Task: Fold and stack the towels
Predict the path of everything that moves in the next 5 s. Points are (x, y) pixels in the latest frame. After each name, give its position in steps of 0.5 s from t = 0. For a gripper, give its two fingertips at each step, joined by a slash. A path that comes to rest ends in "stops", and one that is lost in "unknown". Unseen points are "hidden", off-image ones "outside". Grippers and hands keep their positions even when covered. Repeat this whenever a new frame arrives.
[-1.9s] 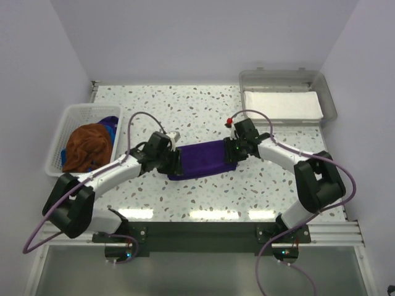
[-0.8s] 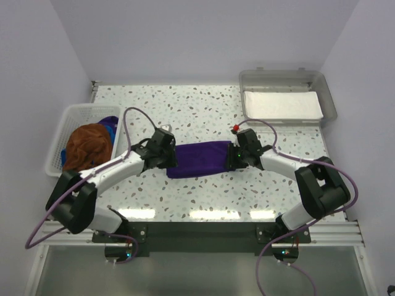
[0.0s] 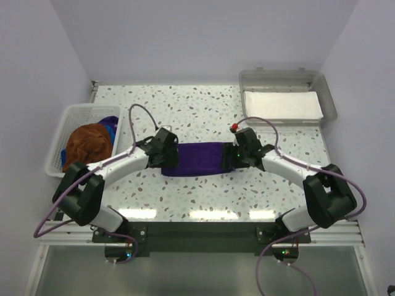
purple towel: (198, 159) (198, 159) (197, 159) (197, 159) (197, 160) (197, 160) (199, 160) (206, 146) (227, 113) (251, 98) (258, 98)
robot's left gripper: (161, 164)/(176, 164) (209, 159)/(224, 166) (224, 169)/(234, 176) (226, 170)/(226, 170) (223, 170)/(223, 170) (224, 165)/(224, 165) (222, 166)/(228, 169) (187, 137)/(207, 140) (146, 147)/(167, 149) (143, 155)/(163, 157) (141, 157)/(161, 160)
robot's right gripper: (221, 165)/(233, 165) (248, 154)/(267, 159) (250, 160)/(267, 167) (243, 158)/(258, 167) (226, 151)/(237, 162) (218, 150)/(227, 161) (221, 158)/(221, 159) (226, 134)/(226, 134) (238, 94)/(239, 94) (273, 91)/(274, 91) (282, 93)/(282, 93)

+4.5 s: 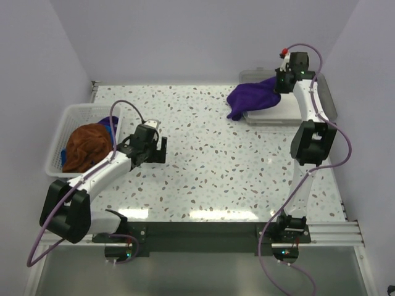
purple towel: (252, 97) (259, 98) (267, 102) (273, 104) (275, 104) stops
brown towel: (87, 149) (87, 149) (87, 149) (87, 149) (87, 149) (87, 149) (87, 149) (87, 149) (100, 136) (165, 79) (192, 138)
robot's left gripper: (142, 155)/(163, 157) (141, 157)/(161, 160) (141, 159)/(161, 161) (141, 159)/(161, 162) (141, 159)/(161, 162) (141, 145)/(161, 146) (95, 137)/(115, 127) (91, 150)/(102, 144) (99, 114)/(99, 114) (166, 81)/(167, 81) (176, 179)/(191, 184)
robot's right gripper: (274, 92)/(274, 92) (282, 93)/(283, 93) (291, 94)/(291, 94) (295, 94)/(296, 94) (295, 99)/(304, 97) (295, 94)/(316, 97) (257, 112)/(278, 116) (215, 159)/(232, 155) (214, 153)/(232, 149) (220, 140)/(240, 135) (225, 144)/(244, 138)

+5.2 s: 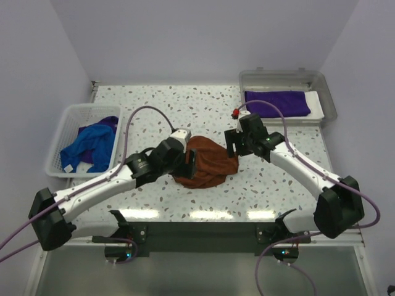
brown towel: (204, 163) (204, 163) (198, 162) (194, 154) (197, 147) (198, 145) (199, 144) (200, 143) stops
robot's left gripper: (179, 165)/(195, 169) (178, 164)/(192, 167) (171, 166)/(179, 167) (154, 160)/(162, 158) (167, 130)/(183, 130) (139, 142)/(160, 140) (134, 157)/(155, 154) (133, 159)/(154, 157) (148, 164)/(167, 163) (181, 160)/(196, 157) (191, 152)/(202, 149)
robot's right gripper: (228, 152)/(243, 148) (235, 157)/(242, 157) (236, 158)/(236, 158) (234, 146)/(234, 146) (228, 155)/(239, 153) (200, 172)/(206, 163) (194, 171)/(197, 165) (194, 156)/(194, 156) (228, 136)/(235, 135) (229, 149)/(242, 148) (231, 156)/(244, 156)

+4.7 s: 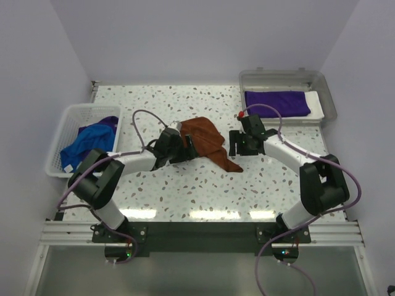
brown towel: (200, 141) (201, 141) (201, 141) (201, 141) (198, 148) (195, 157) stops
robot's left gripper: (184, 157)/(198, 154) (194, 153)/(203, 151) (197, 155)/(200, 154) (197, 154)/(197, 154) (184, 162)/(184, 162) (162, 194)/(164, 194) (158, 194)/(169, 192) (167, 193)/(167, 193) stops
robot's right gripper: (230, 154)/(243, 154) (231, 156)/(244, 156) (232, 159)/(245, 159) (235, 161)/(247, 160) (237, 162)/(246, 161) (236, 166)/(245, 165) (228, 172)/(237, 169) (230, 179)/(239, 176) (231, 183)/(237, 181) (229, 184)/(235, 182) (228, 186)/(233, 184)

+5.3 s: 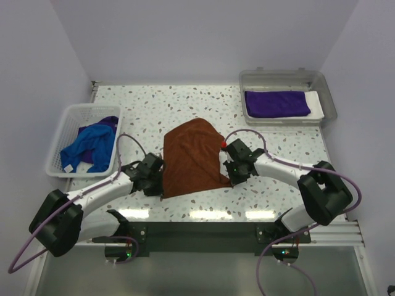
brown towel: (193, 159) (192, 134) (190, 104) (188, 138) (195, 143) (196, 138) (197, 146) (197, 154) (197, 158) (197, 162) (197, 164)
robot's left gripper: (163, 194)/(163, 194) (158, 130)/(158, 130) (143, 70)/(143, 70) (118, 82)/(118, 82) (146, 76)/(146, 76) (158, 92)/(158, 92) (160, 111)/(160, 111) (157, 143)/(157, 143) (160, 170)/(160, 170) (158, 182)/(158, 182) (158, 177)/(158, 177)
robot's right gripper: (231, 185)/(231, 185) (224, 129)/(224, 129) (241, 83)/(241, 83) (263, 94)/(263, 94) (243, 79)/(243, 79) (226, 91)/(226, 91) (228, 113)/(228, 113) (235, 144)/(235, 144) (237, 165)/(237, 165) (234, 189)/(234, 189) (235, 180)/(235, 180)

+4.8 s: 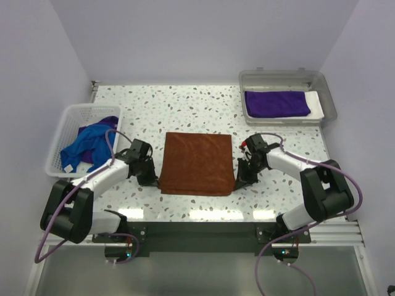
brown towel: (197, 164) (197, 163) (199, 171) (200, 173) stops
robot's left gripper: (158, 184)/(158, 184) (157, 172)/(157, 172) (157, 194)/(157, 194) (161, 198)/(161, 198) (153, 187)/(166, 183) (181, 191)/(186, 191) (193, 201)/(195, 202) (191, 201)/(196, 203) (181, 159)/(185, 160) (169, 148)/(178, 150) (167, 137)/(176, 141)
robot's right gripper: (235, 188)/(235, 188) (235, 177)/(235, 177) (238, 197)/(238, 197) (238, 202)/(239, 202) (235, 178)/(243, 178) (220, 171)/(226, 171) (215, 168)/(220, 168) (214, 158)/(219, 158) (223, 147)/(226, 146) (227, 145)/(232, 144) (231, 143)/(237, 140)

